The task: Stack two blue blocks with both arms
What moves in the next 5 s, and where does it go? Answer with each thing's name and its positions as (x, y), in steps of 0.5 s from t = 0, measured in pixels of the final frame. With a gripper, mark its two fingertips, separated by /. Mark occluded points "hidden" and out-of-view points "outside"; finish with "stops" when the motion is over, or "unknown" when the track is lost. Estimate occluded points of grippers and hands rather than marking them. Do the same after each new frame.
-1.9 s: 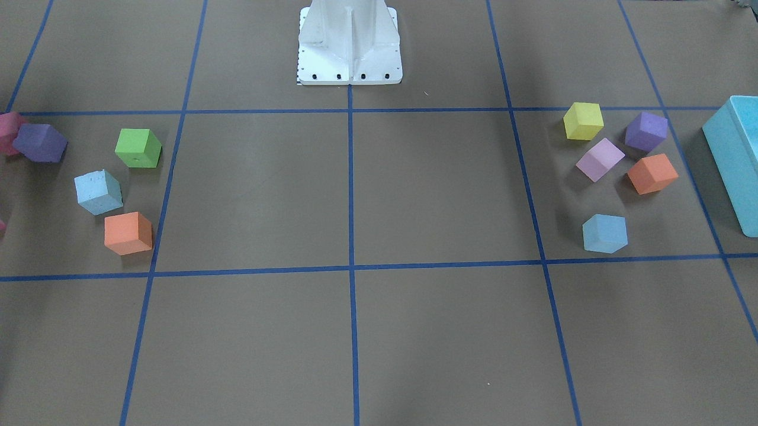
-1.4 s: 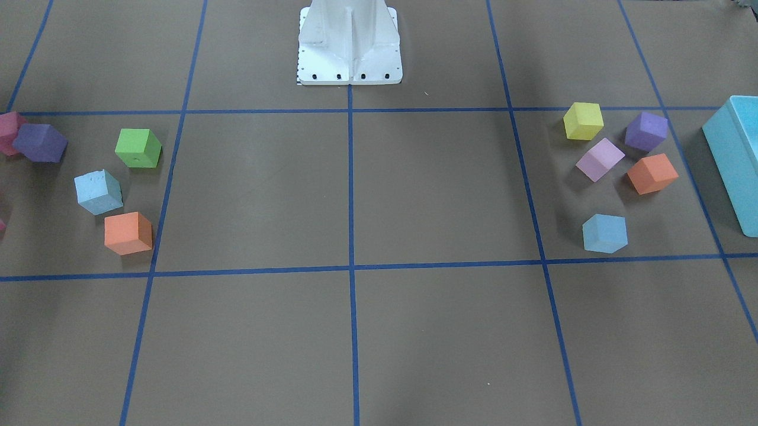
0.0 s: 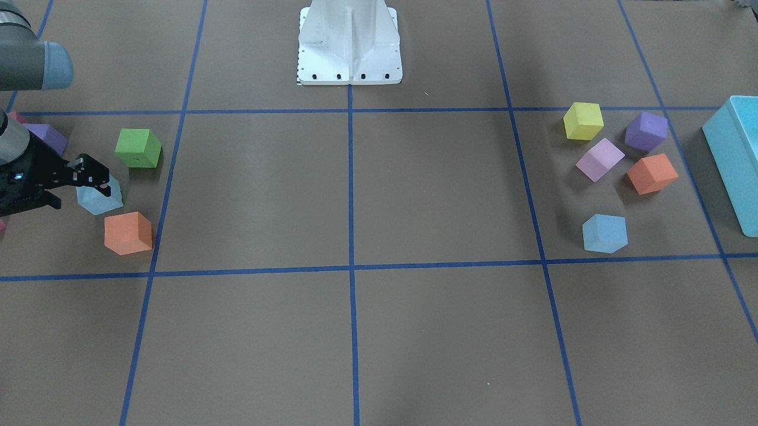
light blue block: (98, 192) (98, 192) (99, 192) (102, 193) (107, 193) (123, 191) (186, 199) (249, 204) (302, 194) (331, 188) (346, 185)
robot's left gripper: outside outside outside outside outside outside/(734, 143) (706, 190)/(663, 186) (642, 231)/(599, 227) (635, 239)/(593, 234) stops
robot's right gripper: (109, 195)/(63, 207) (120, 190)/(75, 202) (118, 186)/(73, 199) (120, 188)/(82, 199) (121, 190)/(95, 198) (145, 191)/(119, 200) (200, 193)/(172, 200) (268, 202)/(241, 206) (316, 186)/(291, 188) (350, 175)/(326, 176) (360, 190)/(337, 190)

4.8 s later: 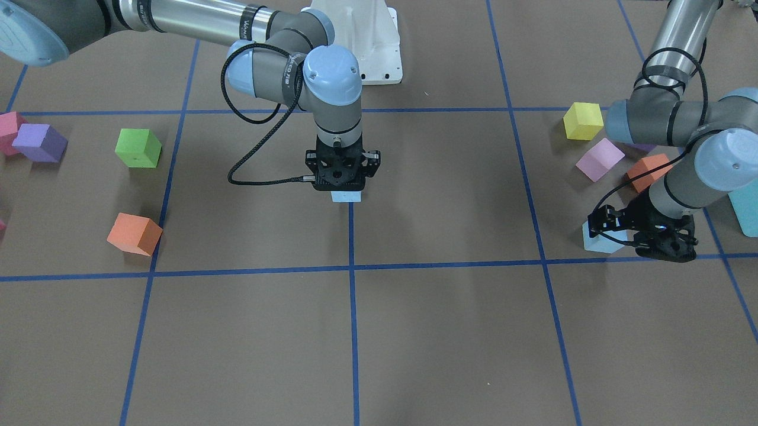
light blue block: (605, 233) (605, 233) (603, 233) (585, 233) (557, 228) (483, 201) (409, 175) (364, 163) (351, 167) stops
robot's left gripper: (634, 241)/(593, 234) (632, 241)/(593, 235) (625, 239)/(591, 234) (613, 237)/(588, 233) (571, 236)/(547, 234) (473, 200)/(447, 203) (402, 169)/(377, 174) (368, 157)/(344, 162) (360, 166)/(336, 171) (363, 171)/(339, 175) (366, 171)/(336, 176)
robot's right gripper: (359, 184)/(335, 184) (364, 191)/(335, 190) (370, 187)/(327, 188) (344, 190)/(298, 191) (254, 208)/(205, 213) (131, 237)/(77, 248) (13, 258)/outside outside outside stops

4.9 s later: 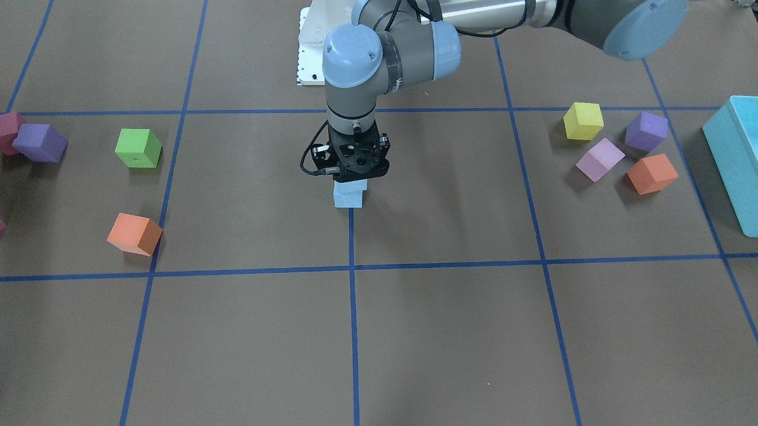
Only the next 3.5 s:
robot's left gripper: (366, 171)/(336, 176) (379, 173)/(335, 177) (500, 191)/(451, 189) (715, 198)/(660, 189) outside outside outside outside

